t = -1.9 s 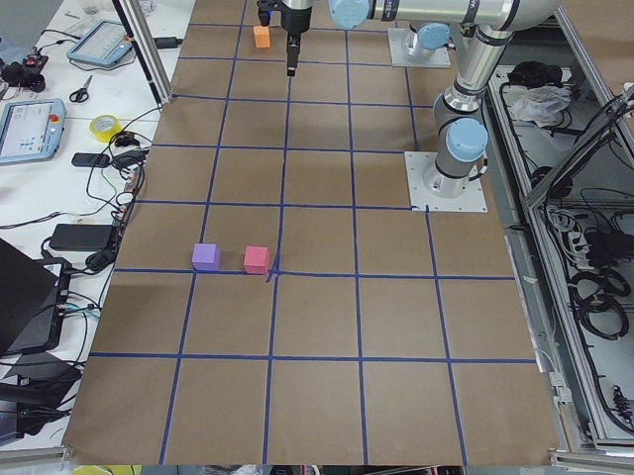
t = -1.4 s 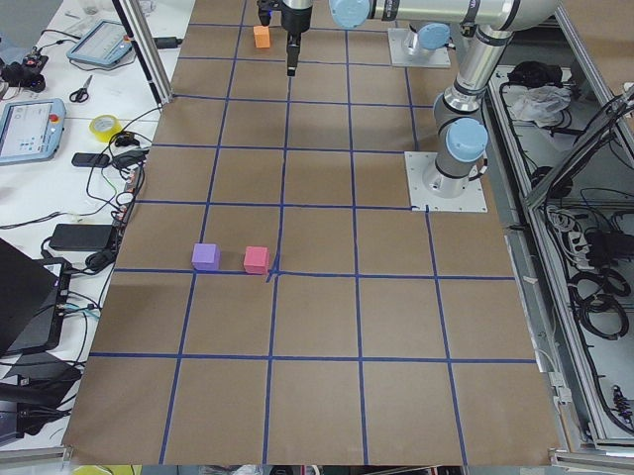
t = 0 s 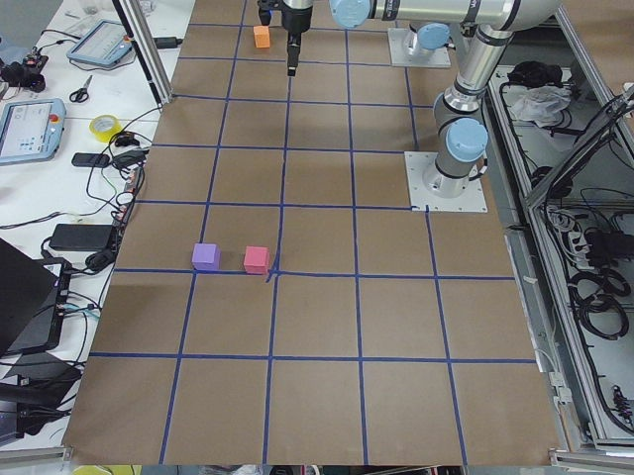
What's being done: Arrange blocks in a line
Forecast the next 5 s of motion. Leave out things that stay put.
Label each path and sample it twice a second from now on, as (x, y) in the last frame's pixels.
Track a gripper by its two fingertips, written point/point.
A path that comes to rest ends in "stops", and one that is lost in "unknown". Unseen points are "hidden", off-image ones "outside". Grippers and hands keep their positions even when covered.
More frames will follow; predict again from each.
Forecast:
orange block: (262, 37) (262, 37) (262, 37) (262, 37) (262, 37) (262, 37) (262, 37) (262, 37) (259, 41) (254, 50) (255, 69)
robot's right gripper: outside outside outside (273, 4)/outside (263, 18)/(259, 4) (260, 29)/(256, 16) (259, 37)/(256, 25) (259, 41)/(256, 30) (254, 37)/(253, 30) (249, 49)/(250, 42) (248, 75)/(250, 68)

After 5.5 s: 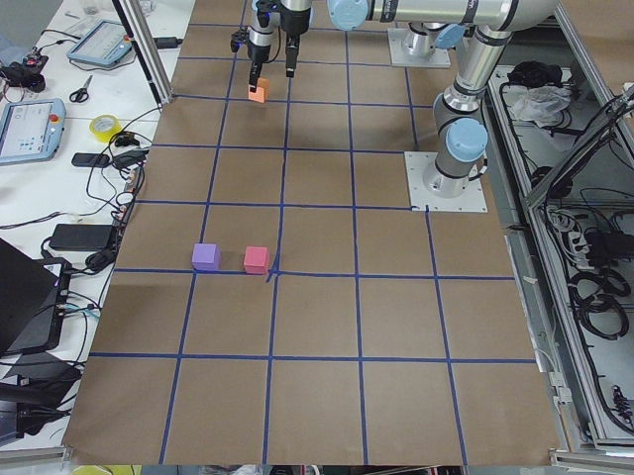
orange block: (258, 90) (259, 95) (260, 100) (261, 102) (261, 102) (261, 102) (261, 102) (261, 102) (261, 102) (250, 115) (236, 132)
robot's left gripper: (290, 78)/(291, 58) (289, 78)/(290, 59) (288, 81)/(289, 61) (276, 89)/(278, 70) (254, 105)/(257, 86) (251, 105)/(255, 87) (255, 105)/(258, 88) (258, 109)/(261, 92) (258, 110)/(261, 95) (251, 106)/(252, 96) (234, 134)/(233, 124)
robot's right gripper: (252, 92)/(255, 84) (256, 96)/(259, 87) (255, 93)/(260, 80) (257, 62)/(260, 48) (274, 22)/(273, 8) outside outside stops

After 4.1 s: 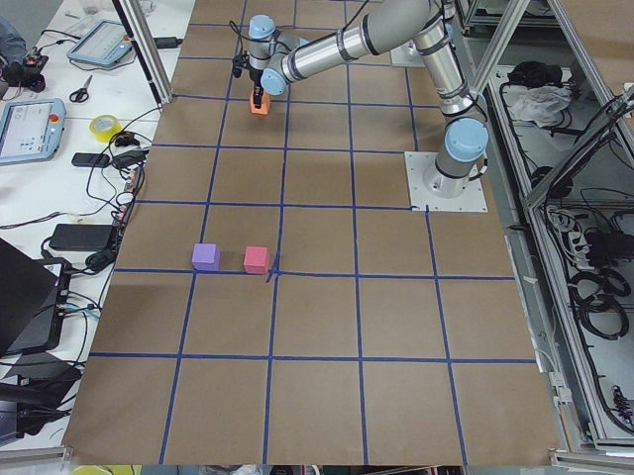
orange block: (261, 102) (246, 119) (233, 139) (228, 185) (224, 231) (226, 243) (231, 250) (231, 253) stops
robot's left gripper: (258, 109)/(260, 98) (246, 110)/(247, 100) (231, 147)/(231, 136) (226, 195)/(226, 182) (222, 241)/(224, 226) (223, 252)/(224, 236) (228, 257)/(228, 241) (230, 261)/(230, 245) (230, 264)/(230, 249) stops

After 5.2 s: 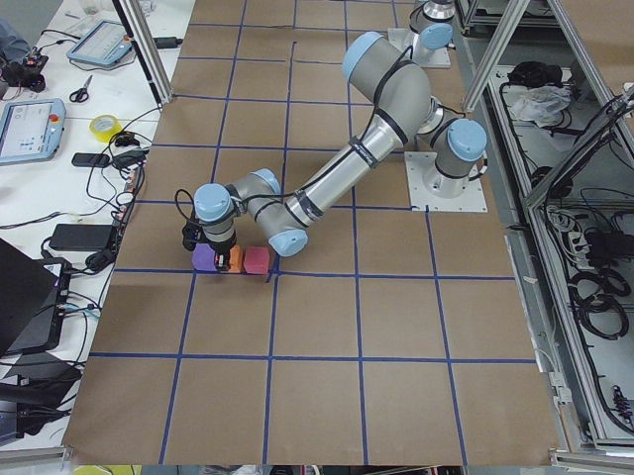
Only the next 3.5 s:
robot's left gripper: (227, 267)/(229, 252) (227, 267)/(229, 252) (229, 268)/(232, 250) (231, 271)/(235, 245) (234, 252)/(238, 225) (257, 198)/(261, 170) (270, 139)/(273, 113) (274, 86)/(273, 64)

